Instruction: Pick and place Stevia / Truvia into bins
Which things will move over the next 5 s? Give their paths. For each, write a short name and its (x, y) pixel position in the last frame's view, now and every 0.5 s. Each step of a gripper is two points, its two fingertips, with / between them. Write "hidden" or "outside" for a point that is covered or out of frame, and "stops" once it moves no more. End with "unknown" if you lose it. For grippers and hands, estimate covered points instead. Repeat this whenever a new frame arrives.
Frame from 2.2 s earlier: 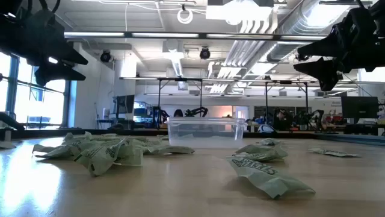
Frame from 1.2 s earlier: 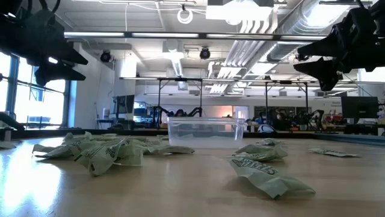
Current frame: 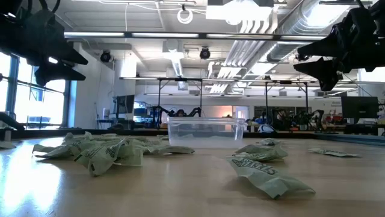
green Stevia packet: (273, 141) (273, 141) (273, 141) (273, 141) (273, 141) (273, 141) (273, 141) (266, 136) (243, 128) (208, 128) (208, 133)
robot's left gripper: (85, 78)/(88, 63) (97, 47)/(97, 20) (100, 40)/(100, 13) (100, 37)/(98, 9) (100, 40)/(99, 13) (98, 50)/(99, 25) (98, 50)/(99, 25) (98, 51)/(99, 26) stops
robot's right gripper: (298, 53)/(294, 67) (298, 53)/(294, 67) (292, 57)/(293, 65) (307, 15)/(302, 35) (278, 80)/(286, 95) (271, 119)/(284, 122) (266, 142)/(278, 142) (274, 143)/(275, 143) (225, 101)/(225, 101) (209, 110)/(211, 114) (224, 116)/(230, 117)

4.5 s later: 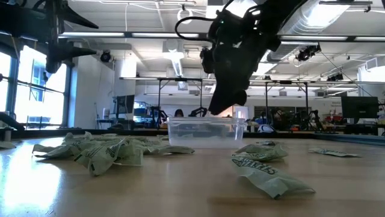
green Stevia packet: (208, 128) (208, 133) (208, 138) stops
green Stevia packet: (219, 138) (219, 138) (220, 138) (222, 134) (223, 118) (212, 126) (209, 139) stops
green Stevia packet: (267, 143) (267, 143) (267, 143) (267, 143) (267, 143) (267, 143) (267, 143) (271, 143) (259, 143) (242, 142) (225, 142)
robot's left gripper: (97, 52)/(99, 28) (97, 53)/(99, 28) (96, 58)/(99, 33) (95, 60)/(98, 36) (93, 65)/(98, 42) (92, 68)/(98, 45) (91, 67)/(96, 42) (87, 75)/(93, 52) stops
robot's right gripper: (209, 110)/(211, 114) (224, 116)/(230, 117) (221, 136)/(225, 134) (223, 143)/(225, 143) (206, 108)/(207, 108) (225, 119)/(222, 121) (245, 108)/(243, 111) (268, 140)/(273, 138) (277, 150)/(279, 150) (215, 88)/(215, 88) (217, 109)/(217, 114)

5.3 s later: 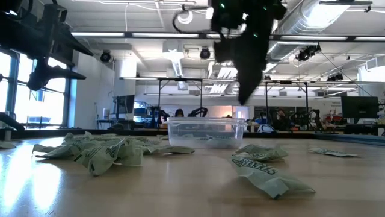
green Stevia packet: (109, 136) (109, 136) (109, 136) (109, 136) (109, 136) (109, 136) (129, 120) (177, 110) (204, 134) (207, 136) (208, 136)
green Stevia packet: (334, 153) (334, 153) (334, 153) (334, 153) (334, 153) (334, 153) (334, 153) (334, 153) (334, 153) (334, 153) (309, 135)
robot's left gripper: (86, 78)/(93, 55) (87, 77)/(94, 56) (97, 57)/(101, 34) (92, 101)/(105, 91) (103, 111)/(119, 110) (105, 135)/(116, 136) (113, 135)/(113, 135) (194, 93)/(195, 93) (188, 109)/(203, 98) (129, 74)/(136, 74) (106, 75)/(108, 68)
robot's right gripper: (241, 103)/(243, 107) (314, 134)/(319, 136) (307, 133)/(312, 132) (287, 105)/(295, 104) (287, 103)/(294, 102) (284, 102)/(292, 101) (282, 99)/(291, 99) (295, 82)/(299, 84) (313, 82)/(307, 86) (315, 116)/(318, 122) (320, 163)/(335, 162)

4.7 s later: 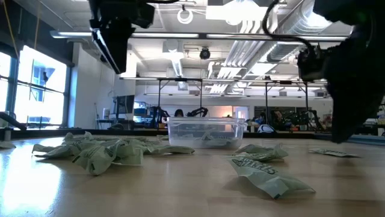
green Stevia packet: (334, 153) (293, 123) (251, 92) (208, 104) (196, 136) stops
green Stevia packet: (73, 139) (73, 139) (73, 139) (73, 139) (73, 139) (96, 127) (171, 73) (205, 117) (209, 133) stops
green Stevia packet: (136, 139) (136, 139) (136, 139) (136, 139) (136, 139) (136, 139) (136, 139) (136, 139) (136, 139) (136, 139) (147, 125)
robot's left gripper: (120, 73)/(124, 72) (92, 79)/(94, 71) (75, 79)/(76, 67) (45, 108)/(52, 99) (65, 127)/(75, 125) (86, 140)/(88, 141) (184, 54)/(185, 54) (191, 112)/(195, 106) (140, 103)/(145, 102) (140, 126)/(140, 126) (132, 141)/(131, 141)
robot's right gripper: (334, 143)/(339, 143) (327, 168)/(338, 167) (250, 96)/(251, 96) (200, 92)/(207, 98) (223, 75)/(237, 77) (239, 76)/(248, 75) (283, 58)/(287, 57) (270, 82)/(275, 84) (254, 88)/(255, 88) (235, 77)/(240, 79) (232, 78)/(239, 80)

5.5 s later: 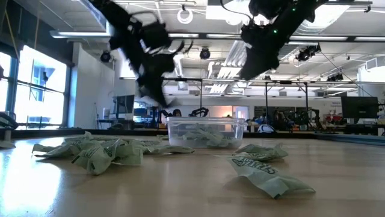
green Stevia packet: (165, 104) (197, 126) (201, 128) (203, 130) stops
green Stevia packet: (165, 137) (165, 137) (165, 137) (165, 137) (165, 137) (165, 137) (172, 110) (189, 113) (209, 131) stops
robot's left gripper: (171, 104)/(171, 103) (195, 114)/(197, 112) (161, 78)/(171, 70) (153, 110)/(157, 108) (164, 128)/(163, 127) (164, 138)/(163, 138) (160, 119)/(160, 119) (199, 111)/(199, 109) (158, 92)/(161, 90) (102, 90)/(98, 88) (87, 82)/(83, 80)
robot's right gripper: (240, 79)/(245, 81) (265, 99)/(264, 102) (224, 88)/(224, 90) (215, 95)/(217, 98) (229, 97)/(233, 99) (229, 97)/(233, 99) (235, 83)/(237, 85) (255, 72)/(254, 75) (278, 99)/(269, 103) (267, 110)/(265, 116) (256, 158)/(256, 156)

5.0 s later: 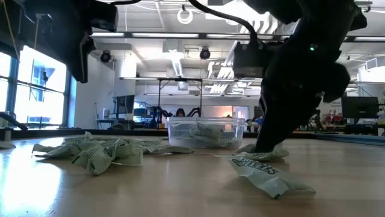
green Stevia packet: (254, 149) (227, 82) (222, 108) (229, 134) stops
green Stevia packet: (264, 154) (266, 154) (266, 154) (266, 154) (266, 154) (266, 153) (254, 146) (223, 132) stops
robot's left gripper: (87, 82)/(83, 80) (84, 84)/(80, 82) (109, 83)/(109, 83) (120, 96)/(115, 91) (118, 90)/(113, 86) (111, 92)/(106, 89) (103, 94)/(98, 92) (103, 95)/(101, 96) (106, 117)/(109, 115) (103, 136)/(105, 140) (98, 133)/(98, 133)
robot's right gripper: (256, 158)/(256, 156) (225, 93)/(226, 94) (212, 90)/(215, 96) (258, 80)/(255, 88) (284, 113)/(263, 120) (274, 167)/(258, 162) (271, 145)/(271, 146) (222, 100)/(222, 102) (235, 88)/(236, 92) (236, 88)/(239, 92) (231, 67)/(237, 73)

